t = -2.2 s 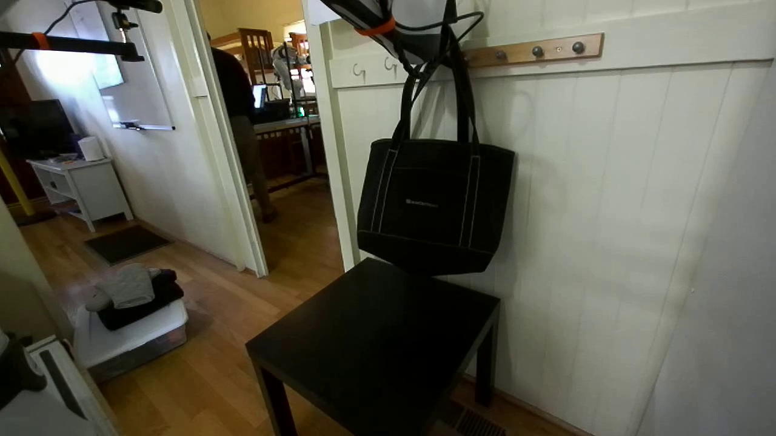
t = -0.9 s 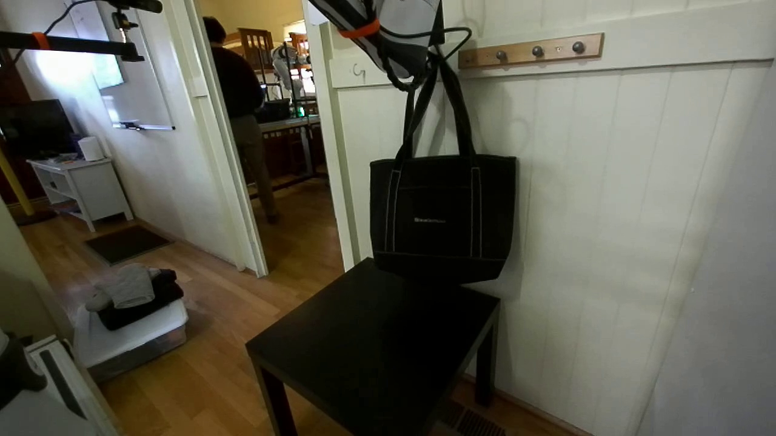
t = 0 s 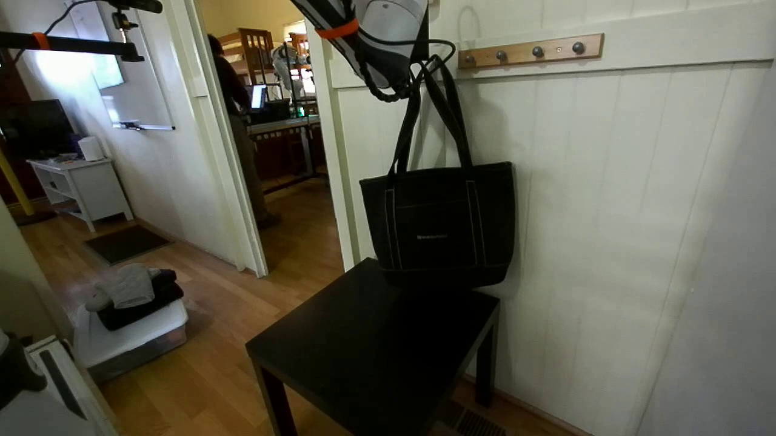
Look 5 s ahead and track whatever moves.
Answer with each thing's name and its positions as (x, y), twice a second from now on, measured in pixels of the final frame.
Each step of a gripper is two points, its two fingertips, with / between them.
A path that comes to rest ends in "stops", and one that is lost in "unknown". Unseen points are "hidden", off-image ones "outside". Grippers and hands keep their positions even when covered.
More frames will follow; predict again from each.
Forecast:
black tote bag: (439, 212) (430, 204) (428, 196) (427, 189) (428, 182) (429, 180) (426, 176) (429, 171) (438, 172) (438, 167) (439, 162)
gripper: (413, 64)/(414, 94) (411, 42)/(414, 73) (411, 24)/(417, 55) (403, 21)/(413, 51) (410, 5)/(422, 36) (406, 15)/(419, 45) (400, 9)/(416, 38) outside/(431, 24) (428, 8)/(444, 35) (434, 8)/(448, 35) outside/(437, 20)

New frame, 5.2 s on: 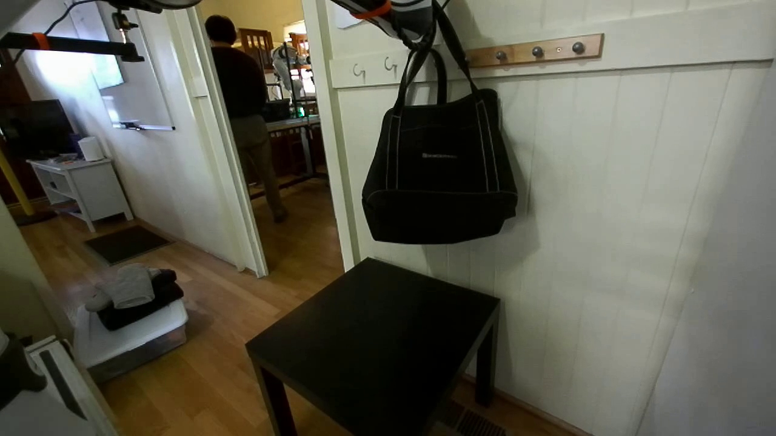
black tote bag: (439, 160) (429, 159) (410, 161) (415, 172) (420, 182) (422, 189) (425, 195) (427, 200) (430, 201) stops
gripper: outside/(433, 17) outside/(412, 21) outside/(402, 24) (392, 9)/(406, 40) (394, 28)/(405, 58) (392, 41)/(402, 69) (393, 50)/(401, 77) (396, 49)/(402, 77) (409, 44)/(411, 73) (416, 38)/(416, 68) (422, 33)/(422, 64)

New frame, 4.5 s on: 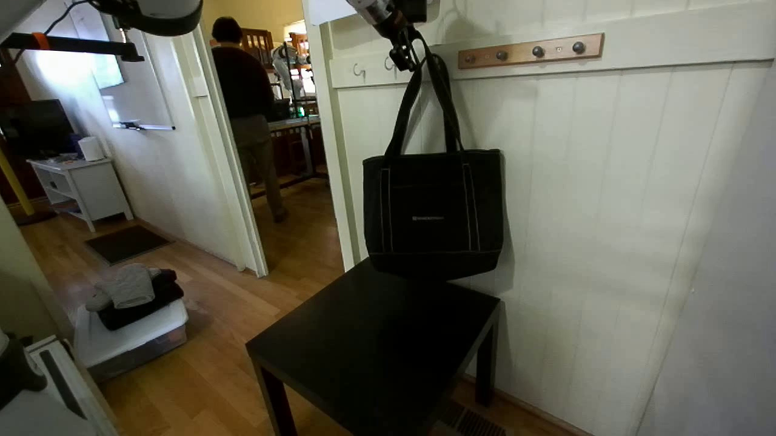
gripper: (416, 39)/(416, 68) (421, 34)/(421, 64) (430, 32)/(431, 63) (428, 36)/(431, 66) (428, 34)/(432, 64) (428, 32)/(426, 64) (432, 28)/(424, 60) (429, 29)/(420, 62) (435, 29)/(427, 63) (434, 33)/(426, 66) (431, 37)/(423, 70)

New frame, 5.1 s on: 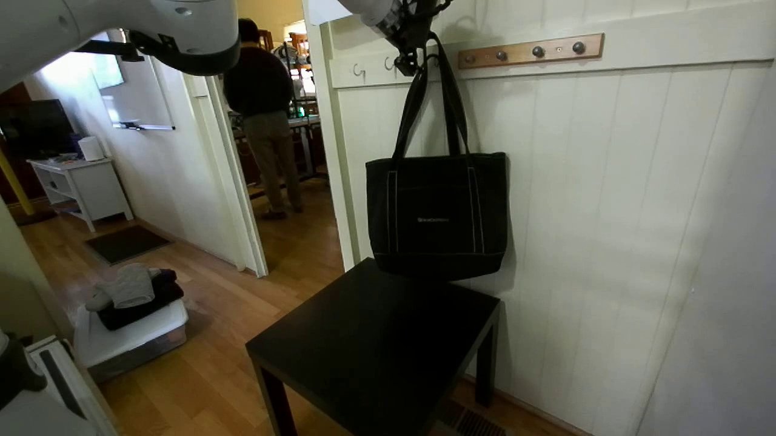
gripper: (431, 38)/(423, 71) (433, 43)/(425, 75) (434, 50)/(426, 82) (433, 55)/(425, 87) (427, 70)/(417, 99) (417, 84)/(406, 110) (413, 96)/(402, 120) (413, 107)/(398, 130) (423, 90)/(400, 113) (433, 85)/(404, 107) (448, 80)/(414, 99)

